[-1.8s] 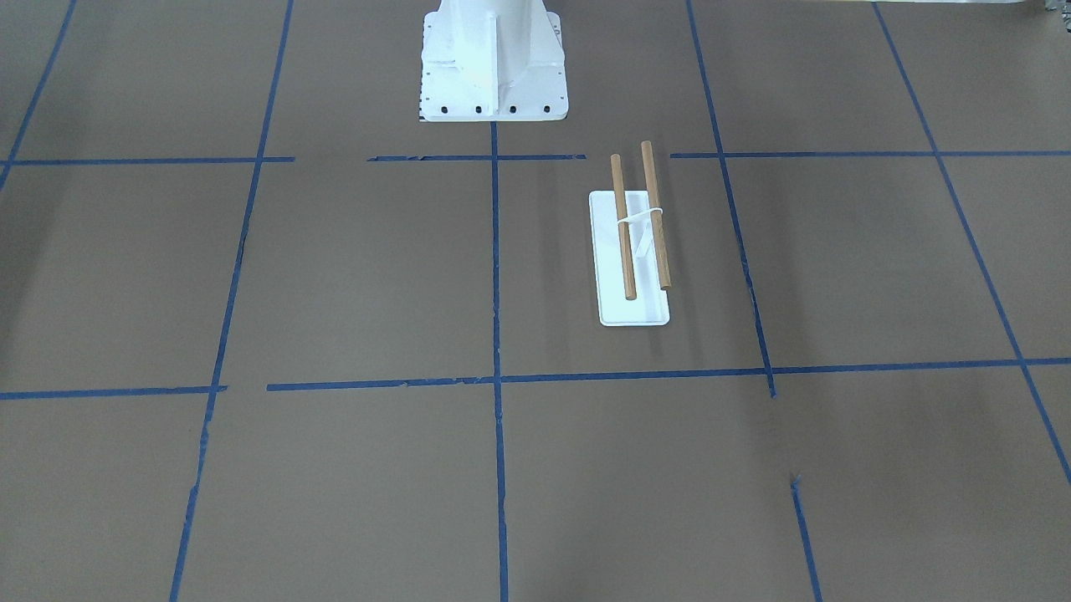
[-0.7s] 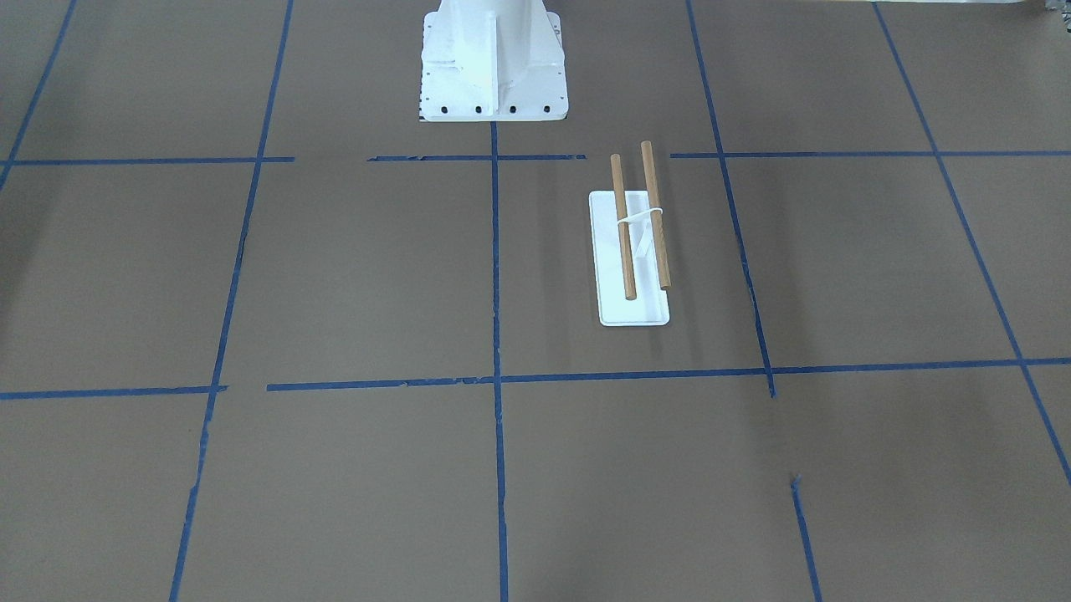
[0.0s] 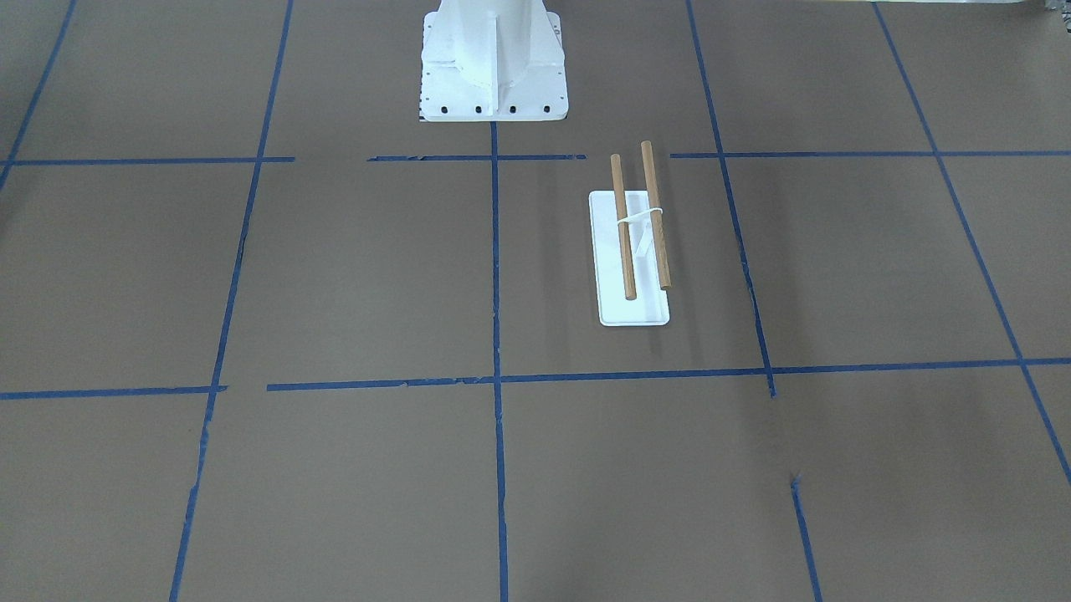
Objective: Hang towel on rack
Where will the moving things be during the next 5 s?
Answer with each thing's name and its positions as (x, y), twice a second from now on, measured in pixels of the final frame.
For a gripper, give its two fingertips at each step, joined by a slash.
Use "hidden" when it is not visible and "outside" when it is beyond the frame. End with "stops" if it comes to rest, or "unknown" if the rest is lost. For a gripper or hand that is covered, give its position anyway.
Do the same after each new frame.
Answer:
purple towel: hidden hidden hidden hidden hidden hidden (216, 378) (321, 319) (434, 255) (478, 221) (496, 199)
robot's left gripper: outside outside outside outside outside outside outside outside (1030, 315)/(976, 296) (879, 300)/(840, 292) (726, 268)/(703, 267)
robot's right gripper: outside outside outside outside outside outside (186, 345)/(181, 347) (357, 271)/(353, 273) (439, 202)/(436, 205) (492, 155)/(489, 159) (501, 133)/(498, 137)

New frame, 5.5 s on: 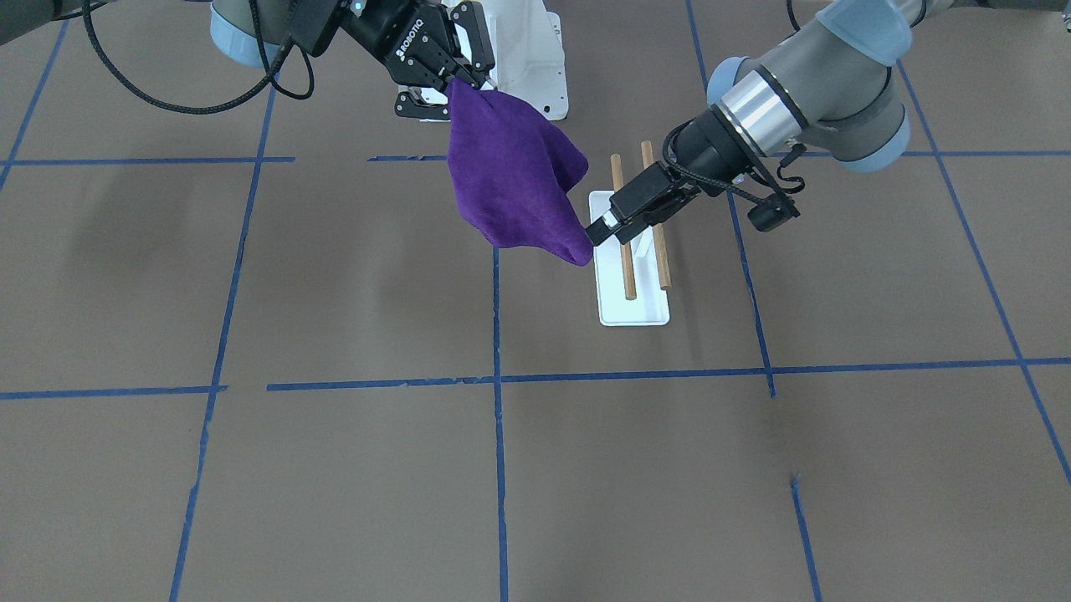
purple towel: (514, 176) (514, 172) (515, 168) (515, 164) (529, 192) (543, 220) (556, 249) (581, 246) (594, 232) (598, 210) (603, 189)
robot's left gripper: (619, 240)/(592, 239) (574, 229)/(540, 230) (566, 230)/(536, 231) (550, 232)/(548, 232) (550, 231)/(549, 231) (551, 230)/(550, 230) (553, 217)/(552, 217) (578, 187)/(577, 187) (565, 180)/(564, 179) (589, 159)/(588, 158) (631, 164)/(630, 163)
robot's right gripper: (508, 121)/(505, 124) (511, 117)/(508, 121) (512, 108)/(509, 112) (512, 107)/(509, 111) (508, 104)/(504, 111) (516, 48)/(471, 113) (455, 54)/(407, 121) (312, 133)/(250, 186) (164, 209)/(87, 241) (42, 244)/outside outside

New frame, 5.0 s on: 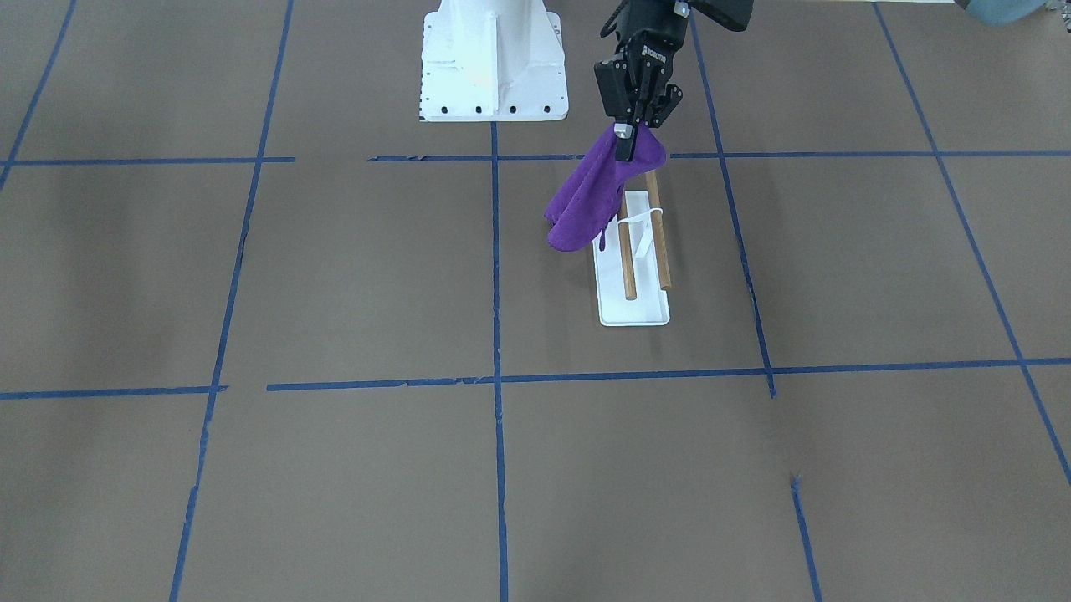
purple towel: (601, 189) (635, 195) (650, 203) (627, 215) stops
robot's left gripper: (626, 162)/(625, 162) (698, 182)/(697, 182) (759, 194)/(758, 194) (770, 210)/(749, 214) (789, 205)/(739, 217) (830, 217)/(771, 229) (886, 223)/(817, 227) (899, 203)/(833, 196) (1026, 217)/(948, 207) outside outside

